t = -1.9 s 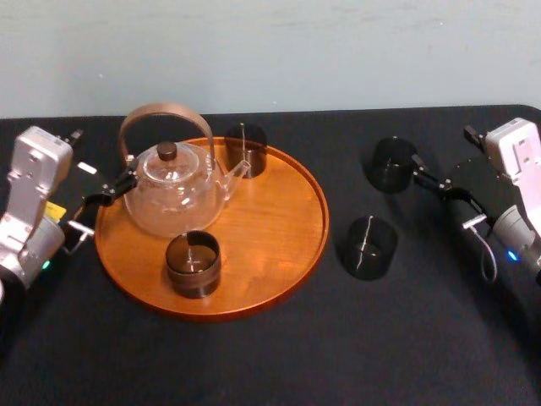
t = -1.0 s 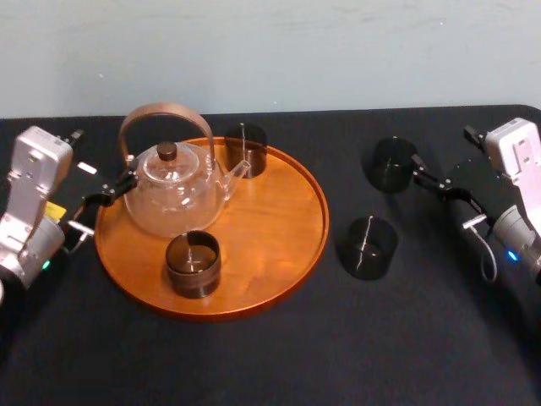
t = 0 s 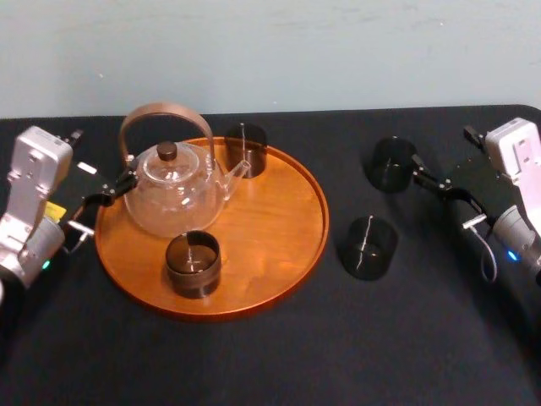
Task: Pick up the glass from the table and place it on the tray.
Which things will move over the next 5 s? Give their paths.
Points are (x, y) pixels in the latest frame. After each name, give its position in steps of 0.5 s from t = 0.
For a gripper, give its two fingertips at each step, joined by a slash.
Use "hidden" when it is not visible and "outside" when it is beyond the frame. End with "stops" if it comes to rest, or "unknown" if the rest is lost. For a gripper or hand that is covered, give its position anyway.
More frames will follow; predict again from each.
robot's right gripper: (418, 160)/(466, 136) (413, 178)/(459, 151) (401, 206)/(447, 176) (378, 238)/(422, 204) (366, 259)/(408, 224) (366, 266)/(408, 232) (365, 273)/(405, 240) (362, 270)/(401, 239) (347, 265)/(384, 234) (340, 263)/(377, 233) (341, 262)/(377, 233)

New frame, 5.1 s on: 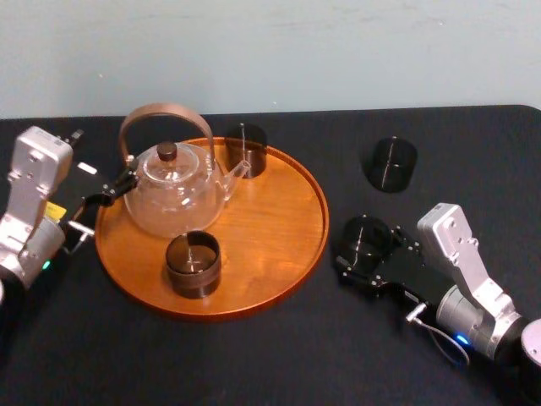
dark smoked glass cup: (363, 246) (363, 246) (364, 238) (351, 219) (315, 208) (284, 202) (266, 215) (261, 224) (257, 232) (253, 240) (251, 246)
robot's right gripper: (342, 262)/(376, 233) (342, 261)/(377, 233) (345, 253)/(380, 224) (330, 237)/(365, 204) (300, 221)/(334, 187) (261, 223)/(294, 188) (243, 235)/(275, 200) (241, 245)/(272, 210) (237, 253)/(267, 217) (233, 260)/(263, 224) (232, 266)/(262, 230)

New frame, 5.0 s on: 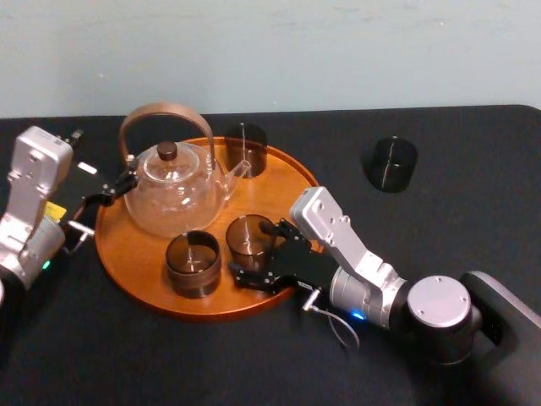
robot's right gripper: (232, 266)/(262, 230) (231, 268)/(261, 233) (231, 269)/(263, 231) (240, 273)/(273, 234) (259, 279)/(291, 240) (293, 280)/(328, 242) (341, 263)/(379, 230) (384, 237)/(426, 210) (408, 208)/(450, 188) (398, 192)/(439, 172) (388, 180)/(428, 160)

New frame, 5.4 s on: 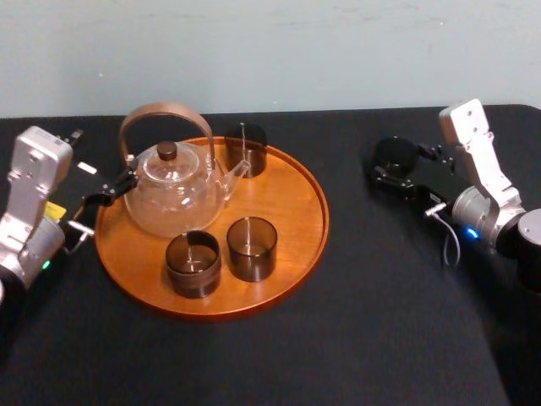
dark smoked glass cup: (392, 165) (391, 164) (390, 164) (390, 164) (390, 164) (390, 162) (386, 157) (361, 151) (335, 153) (312, 161) (291, 171)
robot's right gripper: (379, 172)/(419, 152) (371, 168)/(411, 149) (372, 167)/(409, 149) (373, 167)/(409, 149) (373, 167)/(410, 149) (373, 168)/(410, 150) (368, 162)/(405, 142) (341, 160)/(377, 135) (316, 162)/(351, 136) (299, 167)/(333, 140) (277, 176)/(309, 148)

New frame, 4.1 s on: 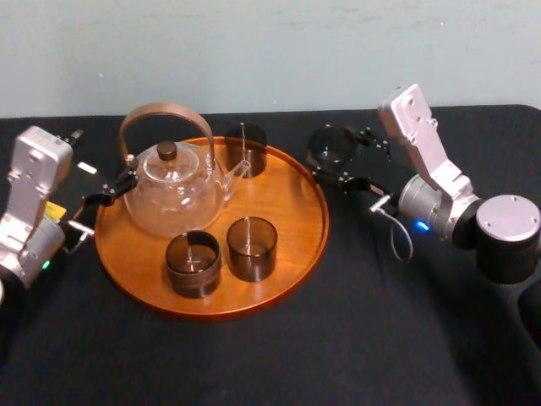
dark smoked glass cup: (330, 153) (308, 163) (287, 173) (275, 183) (272, 189) stops
robot's right gripper: (311, 164)/(346, 137) (296, 168)/(330, 141) (269, 181)/(301, 153) (255, 194)/(286, 165) (255, 200)/(286, 172) (256, 202)/(287, 173) (257, 203)/(290, 172) (270, 210)/(303, 180) (290, 217)/(324, 187) (350, 195)/(389, 168) (395, 170)/(438, 147)

